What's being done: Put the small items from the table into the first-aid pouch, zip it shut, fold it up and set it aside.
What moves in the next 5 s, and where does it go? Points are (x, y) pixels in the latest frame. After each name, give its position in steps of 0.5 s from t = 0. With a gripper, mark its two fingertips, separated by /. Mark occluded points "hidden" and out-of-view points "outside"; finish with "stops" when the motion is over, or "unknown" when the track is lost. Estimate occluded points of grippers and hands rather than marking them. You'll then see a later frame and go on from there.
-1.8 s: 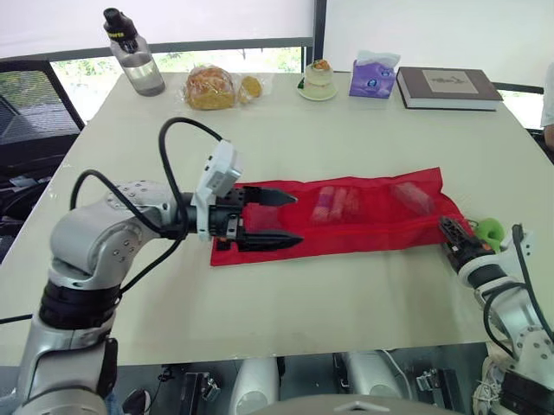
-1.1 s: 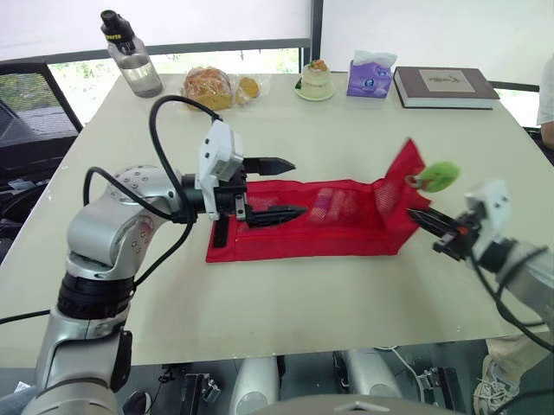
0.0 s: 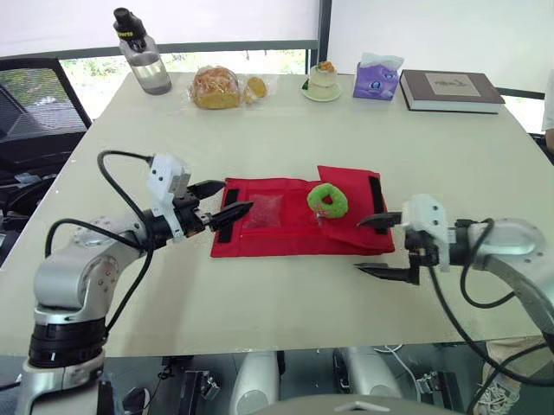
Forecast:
red first-aid pouch: (303, 214) (303, 214) (306, 214) (296, 214) (274, 206) (285, 196) (314, 195) (325, 199) (337, 205) (342, 208) (342, 208)
left gripper: (227, 183)/(254, 203) (204, 225)/(226, 229) (248, 215)/(250, 218) (222, 220)/(224, 223) (207, 198)/(208, 201) (239, 170)/(240, 174) (292, 161)/(292, 165) (315, 170)/(315, 174) (342, 186)/(342, 190) (370, 192)/(370, 195) (374, 189)/(374, 192)
right gripper: (357, 224)/(353, 265) (375, 178)/(363, 223) (353, 169)/(343, 219) (344, 166)/(332, 217) (335, 183)/(330, 209) (311, 198)/(311, 201) (302, 195)/(302, 198) (331, 178)/(329, 185) (418, 192)/(406, 210) (446, 202)/(426, 229) (449, 204)/(428, 232)

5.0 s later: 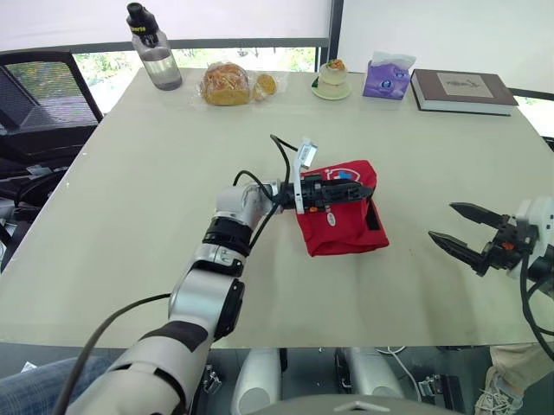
left gripper: (374, 189)/(374, 192) (376, 182)/(375, 184) (389, 184)/(389, 188) (387, 191)/(387, 193) (390, 215)/(390, 217) (392, 245)/(392, 248) (388, 230)/(387, 234) (372, 177)/(371, 182) (331, 164)/(336, 177) (290, 151)/(300, 172) (268, 146)/(282, 175)
right gripper: (449, 204)/(428, 232) (448, 206)/(426, 233) (445, 206)/(423, 235) (444, 211)/(422, 240) (442, 215)/(421, 243) (442, 227)/(421, 255) (439, 223)/(418, 251) (436, 218)/(416, 248) (437, 213)/(416, 241) (438, 207)/(416, 234) (423, 208)/(406, 229)

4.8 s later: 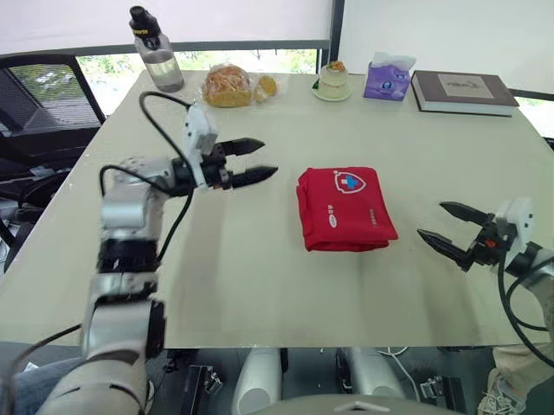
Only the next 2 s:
red first-aid pouch: (345, 209) (343, 209) (348, 199) (385, 159) (442, 145)
left gripper: (265, 144)/(279, 169) (272, 151)/(286, 186) (279, 155)/(293, 198) (284, 146)/(300, 188) (288, 134)/(308, 175)
right gripper: (439, 203)/(416, 230) (399, 215)/(390, 229) (373, 215)/(375, 218) (402, 174)/(404, 177) (453, 151)/(451, 155)

